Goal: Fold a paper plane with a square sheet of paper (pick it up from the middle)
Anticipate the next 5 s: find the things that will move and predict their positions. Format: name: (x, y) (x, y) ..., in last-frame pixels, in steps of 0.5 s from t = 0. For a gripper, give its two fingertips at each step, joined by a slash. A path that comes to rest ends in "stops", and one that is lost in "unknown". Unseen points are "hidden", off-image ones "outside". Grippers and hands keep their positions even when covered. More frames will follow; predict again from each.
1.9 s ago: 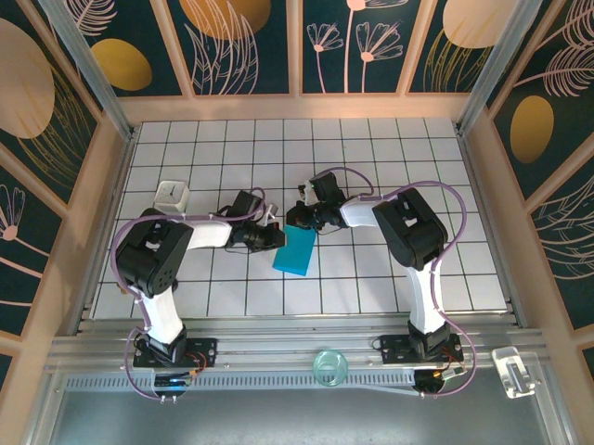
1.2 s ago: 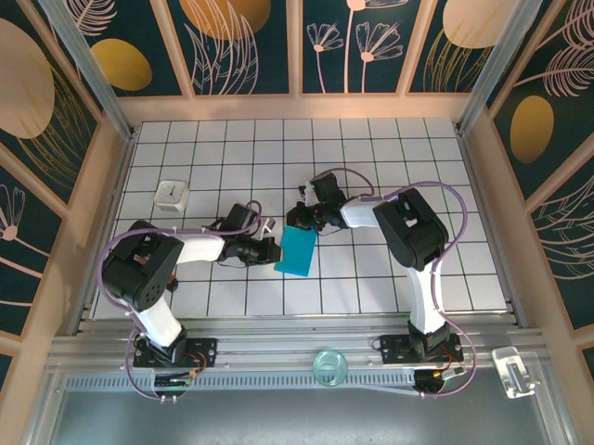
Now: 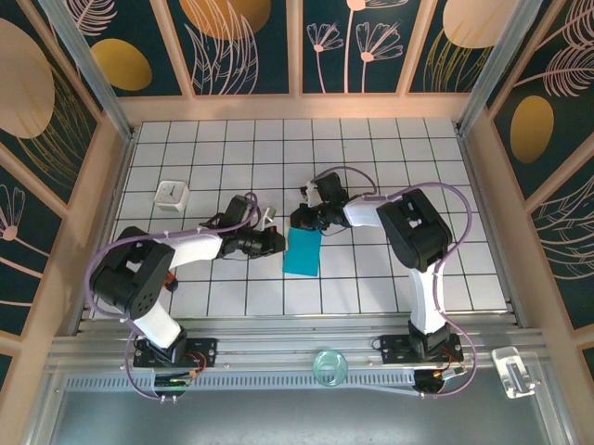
robot's left gripper: (286, 247)/(287, 247) (291, 268)/(291, 268) (300, 252)/(301, 252) (295, 260)/(295, 260) stops
robot's right gripper: (291, 225)/(291, 225) (314, 212)/(315, 212) (324, 251)/(332, 253) (315, 266)/(323, 268) (317, 273)/(326, 275) (316, 273)/(324, 276) (314, 272)/(321, 275) (312, 270)/(318, 273) (314, 270)/(321, 273) (315, 266)/(320, 268) (316, 257)/(320, 260)

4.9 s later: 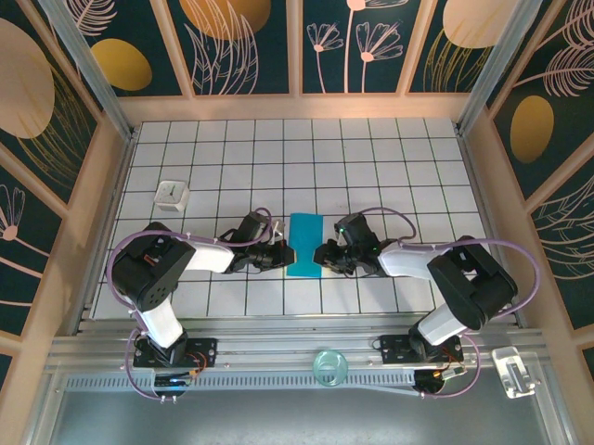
blue folded paper: (305, 245) (306, 245) (307, 246) (307, 247) (307, 247) (309, 249) (313, 255) (317, 261) stops
robot's left gripper: (294, 260)/(295, 260) (294, 260)/(295, 260) (294, 259)/(308, 263) (300, 260)/(318, 277) (310, 260)/(319, 270) (316, 264)/(316, 265) (318, 275)/(319, 275) (320, 276)/(320, 276) (317, 270)/(317, 270) (316, 264)/(317, 264) (312, 263)/(312, 263)
robot's right gripper: (315, 260)/(320, 262) (318, 253)/(319, 253) (318, 253)/(318, 253) (319, 253)/(319, 253) (319, 253)/(319, 253) (319, 253)/(319, 253) (336, 236)/(341, 241) (322, 235)/(324, 237) (324, 242)/(327, 242) stops

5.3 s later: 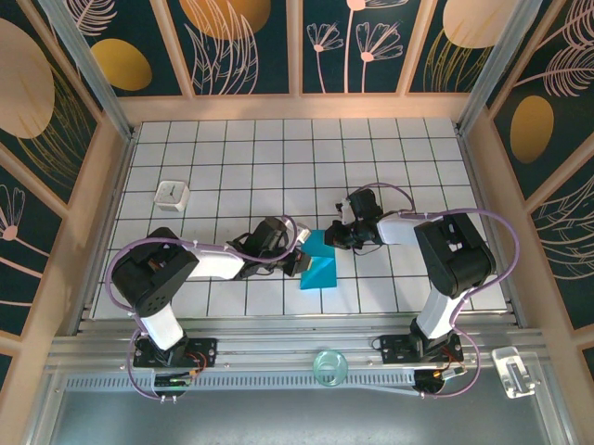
robot's right gripper: (325, 242)/(326, 242) (325, 242)/(326, 242) (324, 242)/(326, 242) (325, 242)/(326, 242) (324, 242)/(325, 242) (324, 242)/(325, 242) (324, 242)/(325, 242) (324, 242)/(325, 242) (324, 241)/(325, 242) (325, 239)/(329, 240) (325, 258)/(328, 259)

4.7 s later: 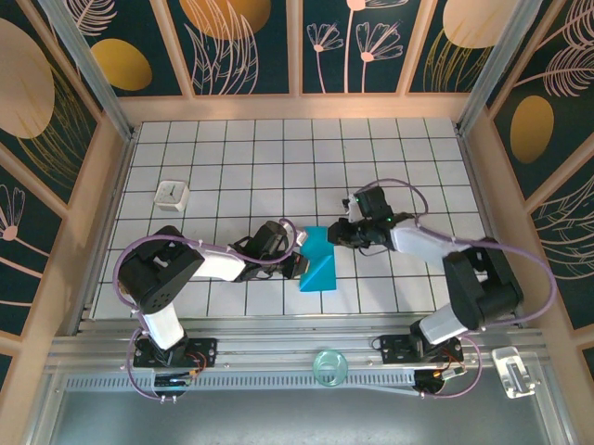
robot's right gripper: (328, 238)/(332, 239) (321, 268)/(324, 269) (307, 282)/(308, 282) (300, 284)/(300, 284) (297, 282)/(297, 282) (299, 283)/(299, 283) (302, 286)/(302, 286) (302, 288)/(302, 288) (302, 294)/(302, 294) (306, 280)/(306, 280) (307, 279)/(307, 279)

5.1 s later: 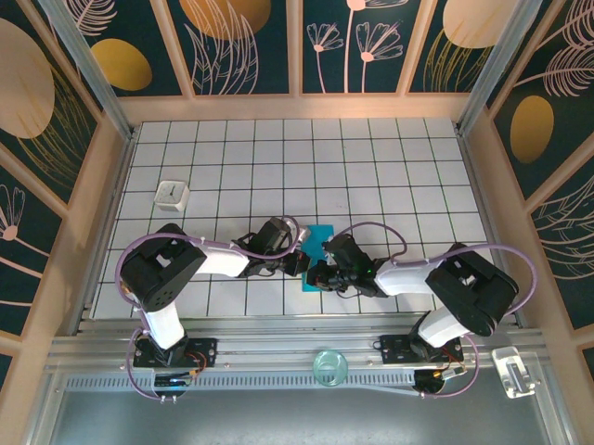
robot's right gripper: (307, 280)/(307, 280) (305, 286)/(305, 286) (303, 293)/(303, 293) (322, 258)/(322, 258) (319, 258)/(319, 258) (324, 260)/(324, 260) (327, 257)/(327, 257) (318, 261)/(318, 261) stops

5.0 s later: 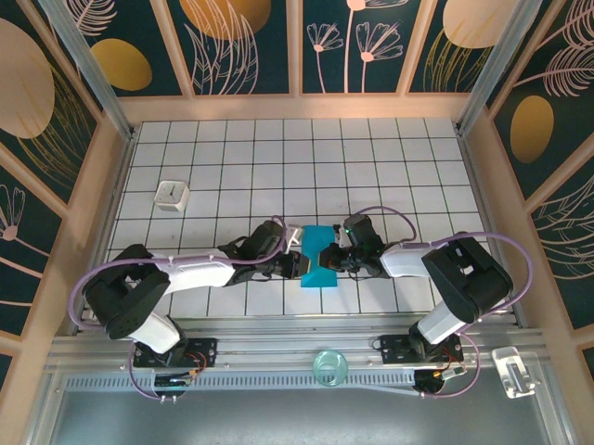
robot's left gripper: (303, 264)/(308, 265) (303, 257)/(307, 257) (310, 241)/(311, 241) (310, 242)/(311, 242) (310, 242)/(311, 242) (311, 241)/(312, 241) (307, 236)/(313, 236) (316, 274)/(317, 274) (311, 279)/(312, 279) (307, 280)/(308, 281) (307, 280)/(308, 280)

